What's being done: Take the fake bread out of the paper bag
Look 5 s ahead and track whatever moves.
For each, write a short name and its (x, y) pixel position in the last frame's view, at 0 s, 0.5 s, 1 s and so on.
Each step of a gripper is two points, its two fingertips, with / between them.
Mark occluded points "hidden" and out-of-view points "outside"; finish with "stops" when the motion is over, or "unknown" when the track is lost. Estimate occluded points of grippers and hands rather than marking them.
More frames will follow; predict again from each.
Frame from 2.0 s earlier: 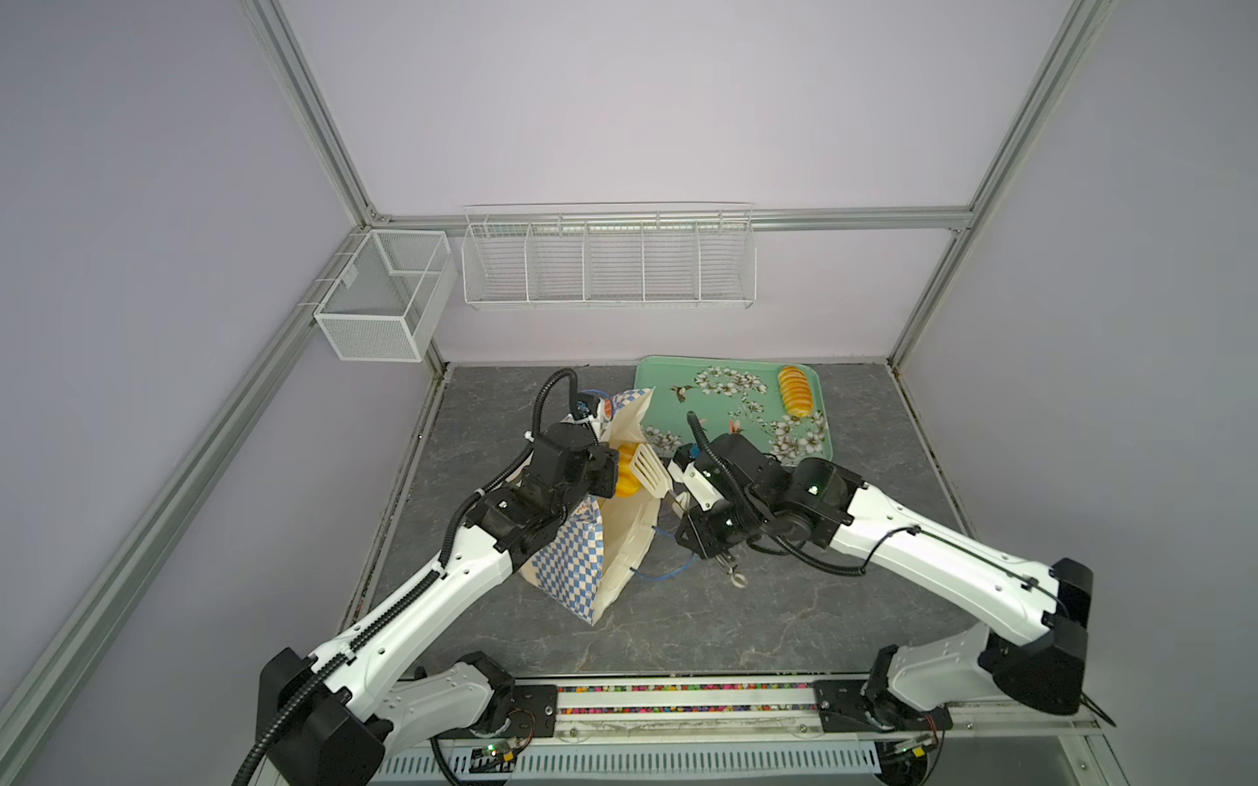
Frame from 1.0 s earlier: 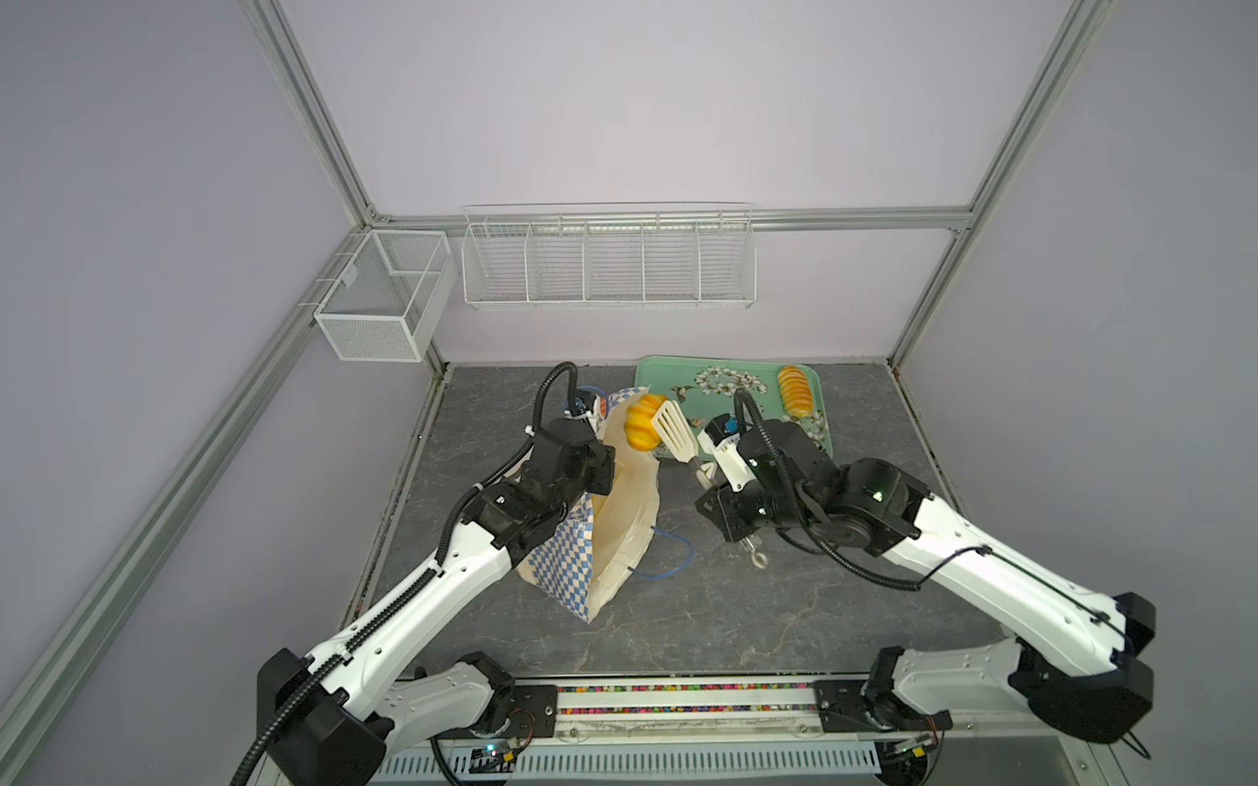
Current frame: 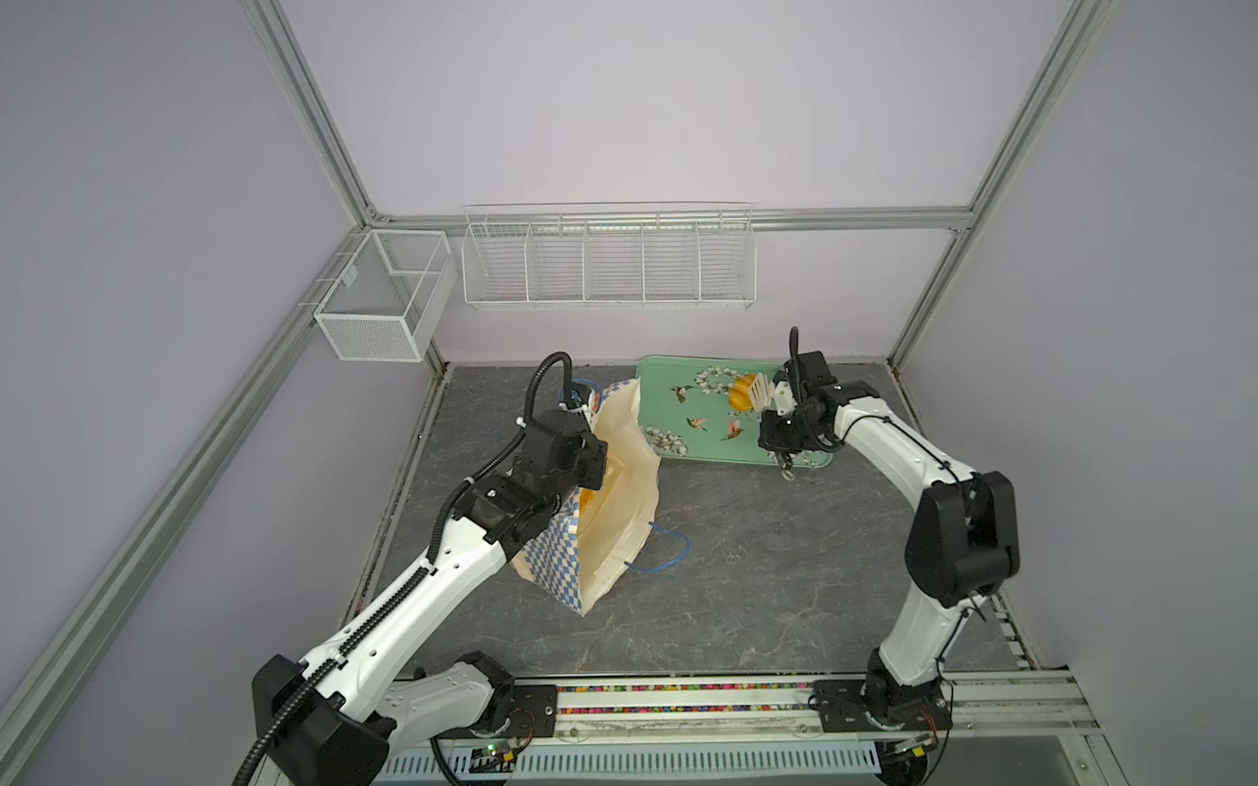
white-tipped tongs: (774, 424) (774, 410) (779, 404) (780, 408) (788, 401) (785, 412) (732, 476) (677, 517) (637, 515) (623, 501) (623, 493)
robot's left gripper: (587, 439)/(590, 439) (588, 438)/(590, 439) (587, 440)/(589, 440) (582, 441)/(584, 441) (578, 441)/(580, 441) (566, 445)/(569, 445) (559, 446)/(562, 446) (565, 449)/(567, 449) (578, 453)/(580, 453) stops
robot's right gripper: (760, 443)/(768, 444) (759, 428)/(766, 429) (772, 425)/(782, 426) (772, 429)/(789, 430) (778, 423)/(796, 423) (778, 428)/(795, 428) (734, 484)/(751, 478) (663, 556)/(679, 544) (628, 544)/(646, 536) (615, 535)/(633, 530) (607, 523)/(625, 520)

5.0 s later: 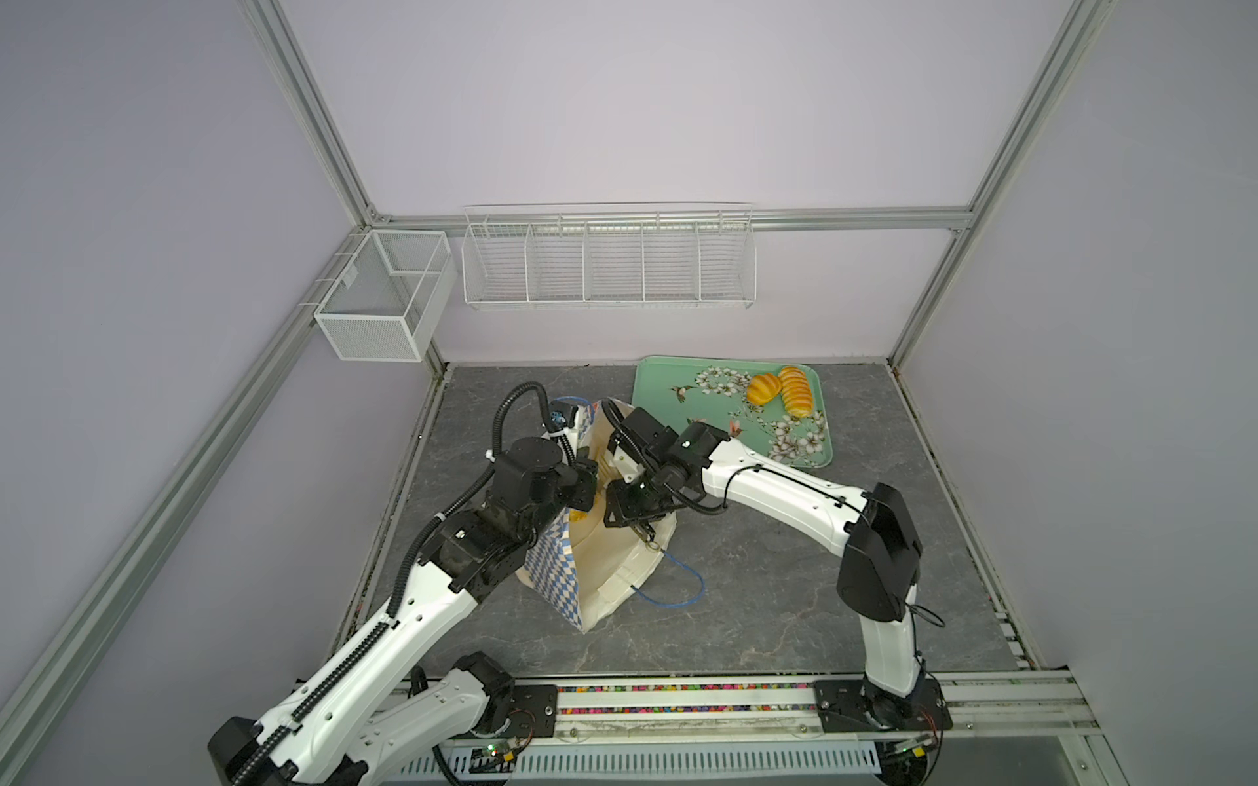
checkered paper bag: (594, 519) (598, 515) (596, 514) (594, 513) (593, 507) (589, 500) (585, 495) stops
white-tipped tongs: (623, 493) (621, 497) (641, 494) (660, 490) (687, 492) (721, 469) (781, 429) (802, 440) (813, 446) (800, 455) (782, 459)
round golden bun: hidden hidden hidden (611, 442) (619, 444) (651, 413) (728, 366) (761, 391) (788, 410) hidden hidden
robot's right gripper: (607, 523)/(625, 520) (598, 526)/(608, 525) (622, 518)/(630, 517) (645, 515)/(653, 512) (677, 526)/(684, 522) (707, 493)/(715, 489) (779, 441)/(788, 439) (801, 470)/(810, 468) (820, 462)/(829, 458) (814, 476)/(823, 470) (785, 487)/(800, 476)

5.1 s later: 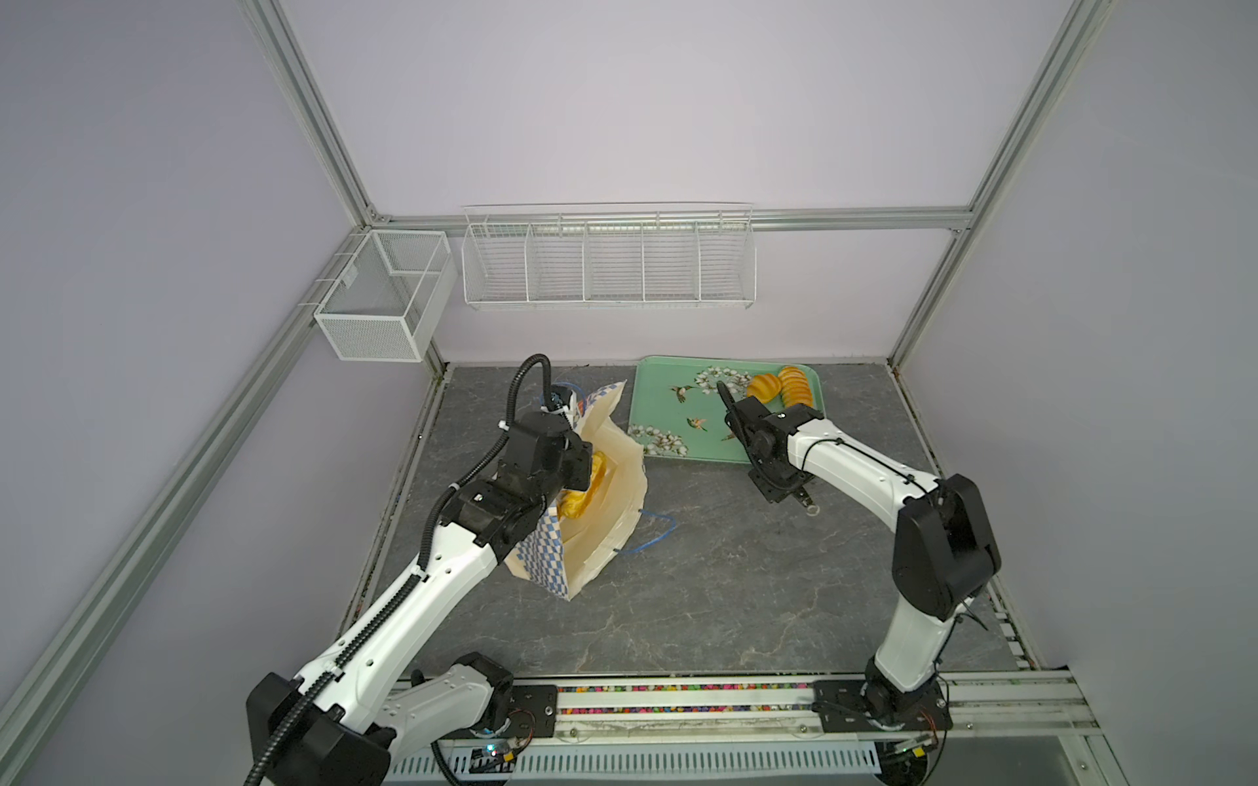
checkered paper bag: (578, 491) (580, 493) (582, 493) (582, 493) (582, 491) (582, 489) (587, 477) (592, 471) (594, 484) (599, 495) (604, 500)
white-tipped tongs: (778, 460) (770, 459) (771, 464) (782, 455) (780, 440) (778, 424) (732, 450) (695, 477) (658, 502) (651, 500) (643, 495)
robot's left gripper: (574, 442)/(576, 443) (571, 444)/(574, 444) (570, 445)/(572, 445) (570, 445)/(572, 446) (569, 446)/(571, 447) (560, 441)/(562, 442) (536, 417)/(538, 417) (543, 413)/(545, 414) (574, 418)/(577, 419) (591, 428)/(593, 429) (612, 433)/(614, 434)
robot's right gripper: (782, 489)/(797, 478) (772, 492)/(786, 483) (775, 497)/(783, 494) (786, 483)/(794, 479) (784, 468)/(791, 465) (770, 448)/(778, 445) (732, 474)/(740, 470) (684, 514)/(691, 509) (645, 540)/(654, 536) stops

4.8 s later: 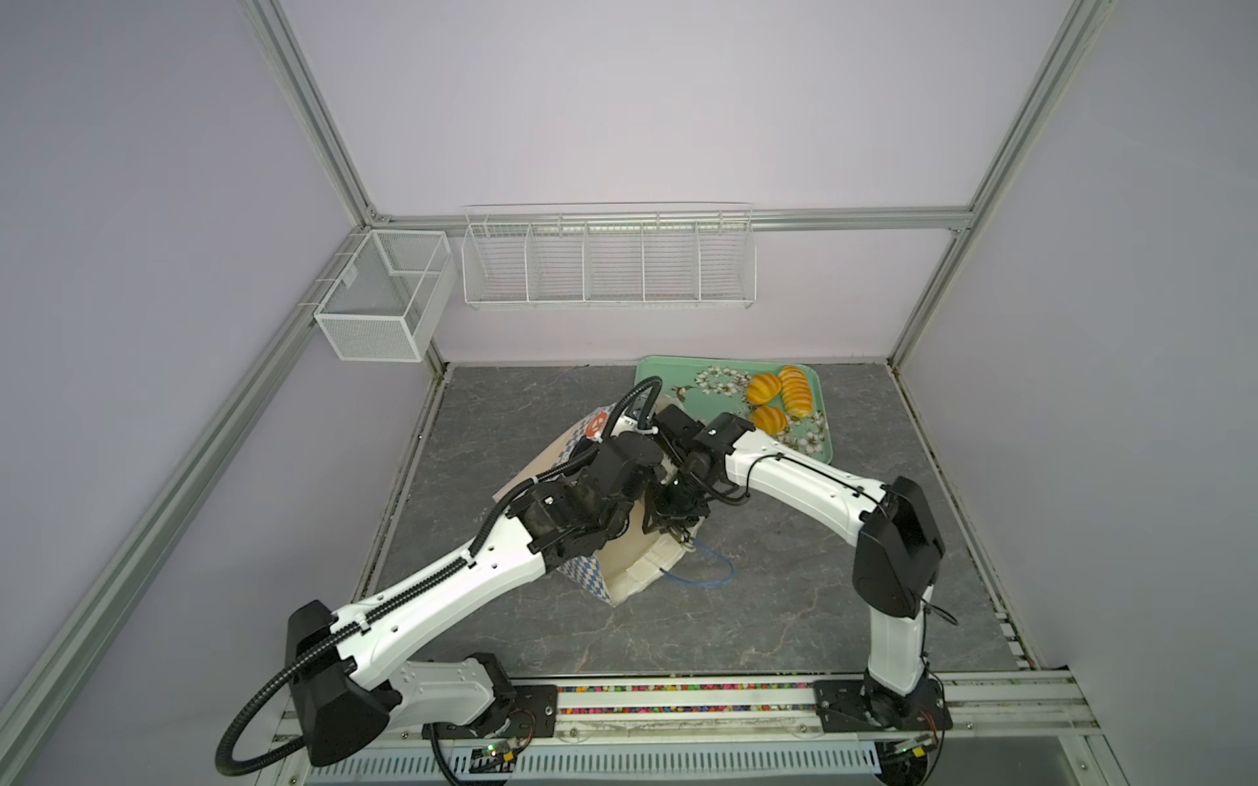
white-tipped tongs: (647, 499) (639, 492) (635, 488) (632, 488) (635, 490) (661, 493) (691, 502) (717, 511) (752, 491) (764, 466) (763, 446)
long ridged bread loaf: hidden hidden hidden hidden hidden hidden hidden (666, 444) (698, 414) (721, 395) (733, 389)
robot's left gripper: (606, 434)/(609, 435) (614, 432)/(616, 433) (616, 432)/(618, 433) (617, 432)/(619, 433) (616, 436)/(619, 437) (614, 438)/(616, 438) (614, 437)/(617, 438) (612, 433)/(614, 434) (611, 433)/(614, 434) (597, 436)/(599, 437) (568, 438)/(570, 438)
robot's right gripper: (645, 531)/(660, 531) (633, 525)/(650, 527) (626, 521)/(642, 524) (619, 520)/(637, 523) (624, 525)/(633, 525) (638, 507)/(646, 506) (677, 532)/(685, 530) (706, 536)/(713, 533) (738, 521)/(746, 517) (769, 473)/(777, 473) (747, 463)/(754, 464)

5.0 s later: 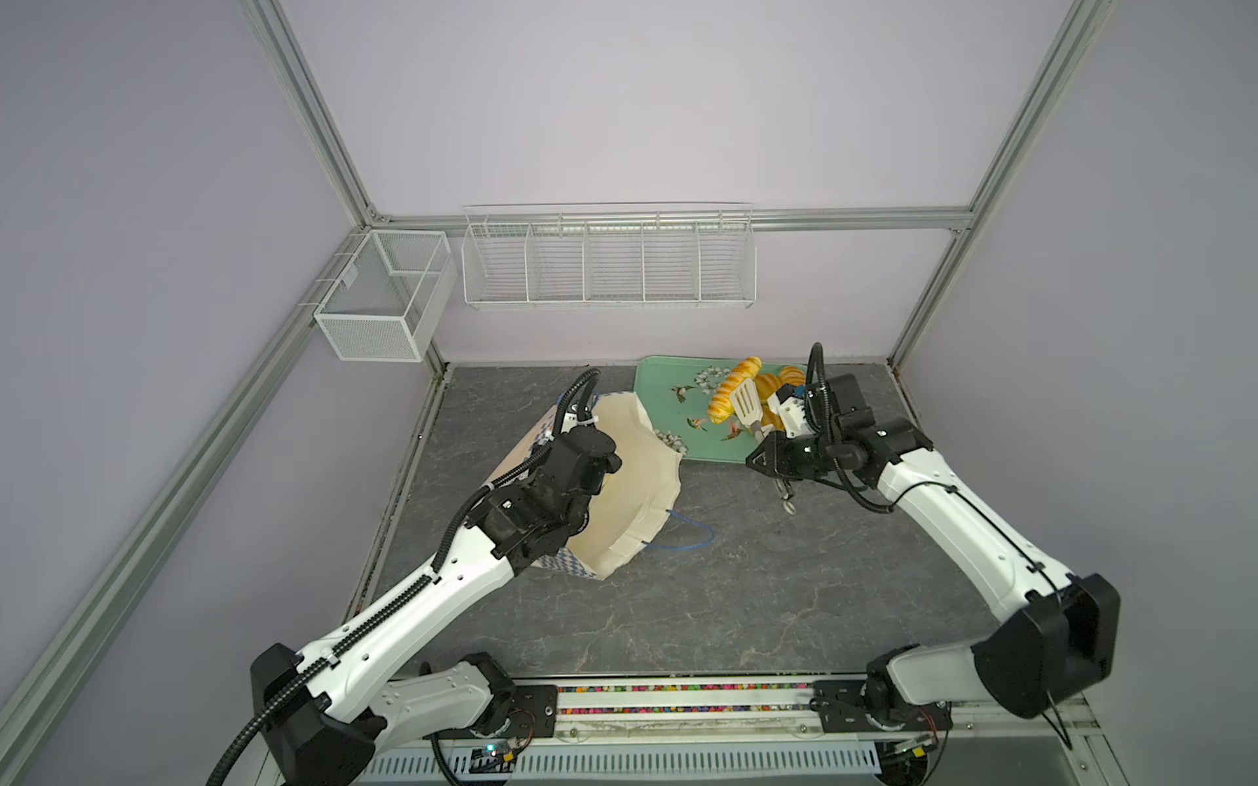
checkered paper bag: (588, 485) (576, 477) (560, 474) (552, 472) (552, 472) (552, 473) (554, 474) (565, 472) (582, 479) (596, 490) (596, 501)
white-tipped tongs: (763, 446) (747, 430) (745, 417) (739, 411) (741, 418) (743, 426) (747, 431) (754, 418) (734, 427) (692, 485) (673, 515)
robot's right gripper: (747, 463)/(754, 464) (731, 445)/(737, 447) (729, 435)/(735, 438) (723, 428)/(728, 431) (716, 426)/(721, 429) (717, 437)/(722, 440) (732, 447)/(742, 452) (744, 433)/(754, 436) (722, 446)/(730, 446) (682, 512)/(690, 507) (672, 570)/(680, 566)

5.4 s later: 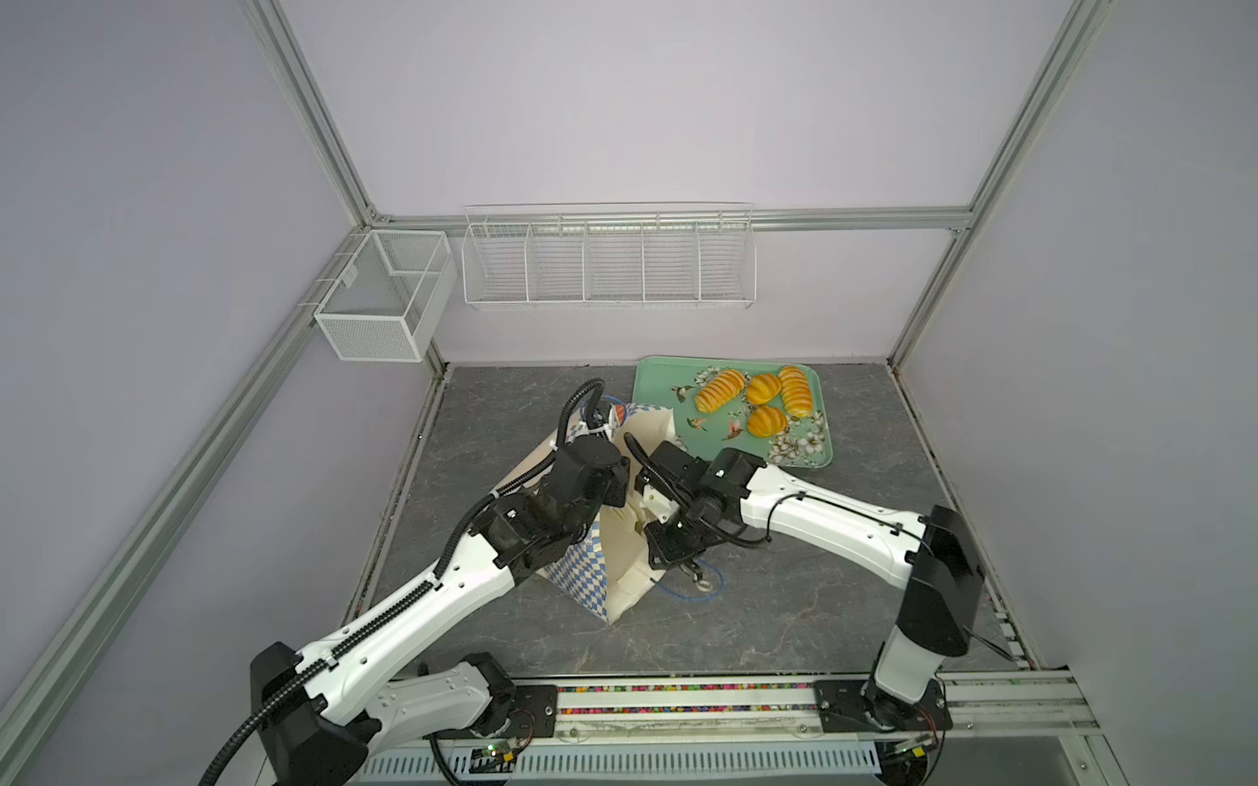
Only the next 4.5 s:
white-tipped tongs: (660, 533) (655, 507) (648, 494) (649, 493) (653, 493) (660, 493) (676, 500) (673, 515) (662, 526) (660, 529)
robot's left gripper: (607, 450)/(610, 451) (615, 451)/(617, 451) (618, 448)/(621, 449) (617, 449)/(619, 449) (611, 449)/(614, 450) (619, 451)/(621, 452) (619, 455)/(621, 455) (622, 458)/(624, 458) (634, 465)/(636, 466) (640, 466)/(642, 467)
robot's right gripper: (653, 566)/(664, 560) (648, 539)/(664, 534) (641, 533)/(660, 527) (637, 528)/(655, 522) (641, 526)/(648, 524) (660, 528)/(668, 524) (671, 532)/(679, 529) (673, 542)/(680, 538) (650, 551)/(661, 546) (649, 548)/(665, 541)

